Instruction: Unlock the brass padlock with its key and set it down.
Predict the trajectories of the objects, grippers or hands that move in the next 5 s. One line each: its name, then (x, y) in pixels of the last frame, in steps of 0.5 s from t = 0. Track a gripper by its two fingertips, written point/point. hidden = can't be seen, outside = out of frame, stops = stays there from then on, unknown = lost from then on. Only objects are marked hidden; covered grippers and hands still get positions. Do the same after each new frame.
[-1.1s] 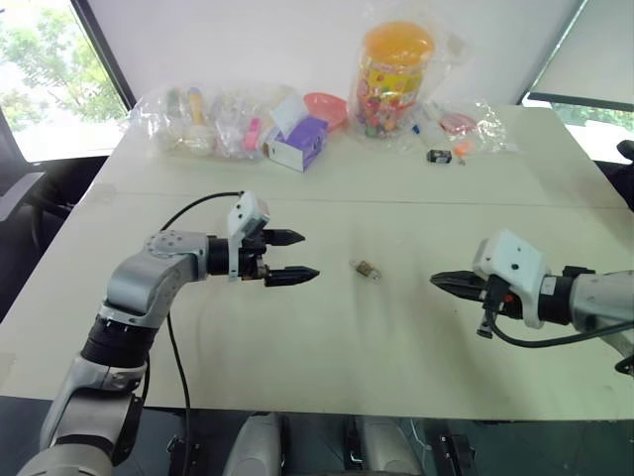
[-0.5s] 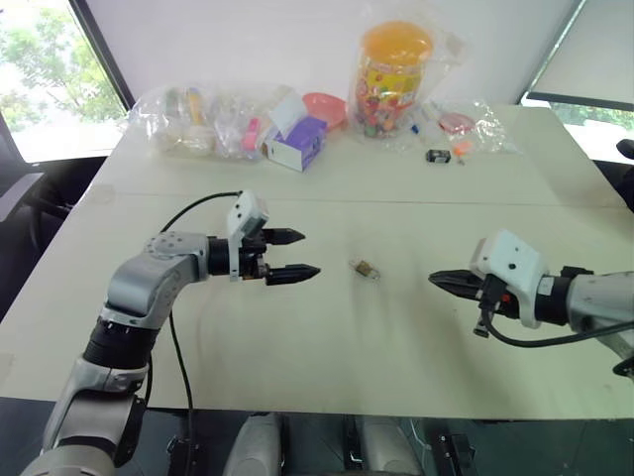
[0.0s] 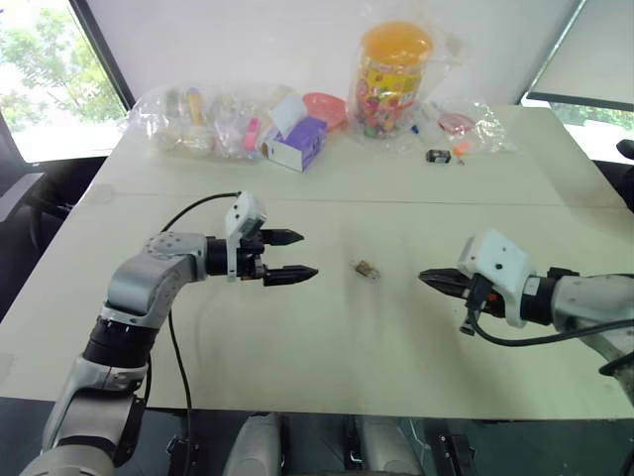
brass padlock: (368, 270) (368, 270) (366, 269) (364, 258) (369, 236) (361, 253) stops
small silver key: (354, 263) (354, 263) (353, 262) (349, 254) (350, 235) (339, 253) (340, 254) (340, 254) (340, 255) (339, 258) hidden
left gripper: (304, 237)/(318, 271) (307, 240)/(321, 274) (308, 243)/(324, 277) (312, 241)/(326, 276) (324, 237)/(334, 272) (332, 243)/(335, 254) (337, 246)/(342, 256) (344, 249)/(345, 256) (346, 253)/(345, 257) (342, 256)/(342, 263) (350, 250)/(354, 264)
right gripper: (420, 273)/(418, 277) (396, 260)/(383, 276) (373, 255)/(354, 279) (362, 256)/(356, 260) (363, 245)/(364, 226) (356, 261)/(354, 241) stops

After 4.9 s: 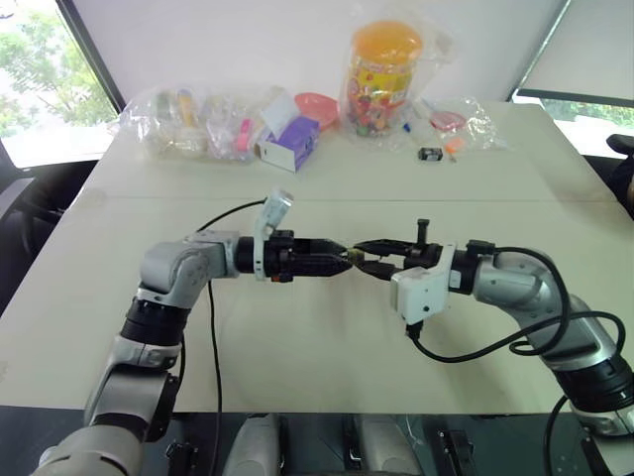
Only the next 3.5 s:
brass padlock: (360, 257) (358, 256) (357, 256) (356, 256) (357, 256) (359, 258) (362, 261) (373, 264)
left gripper: (349, 250)/(353, 265) (355, 248)/(362, 261) (357, 252)/(364, 257) (348, 252)/(355, 259) (348, 251)/(355, 259) (350, 251)/(357, 259) (353, 251)/(360, 259) (369, 257)/(375, 262)
right gripper: (356, 265)/(354, 245) (355, 265)/(352, 245) (354, 264)/(352, 246) (365, 283)/(372, 228) (361, 257)/(363, 239) (361, 244)/(359, 248) (369, 263)/(367, 267) (400, 290)/(398, 294)

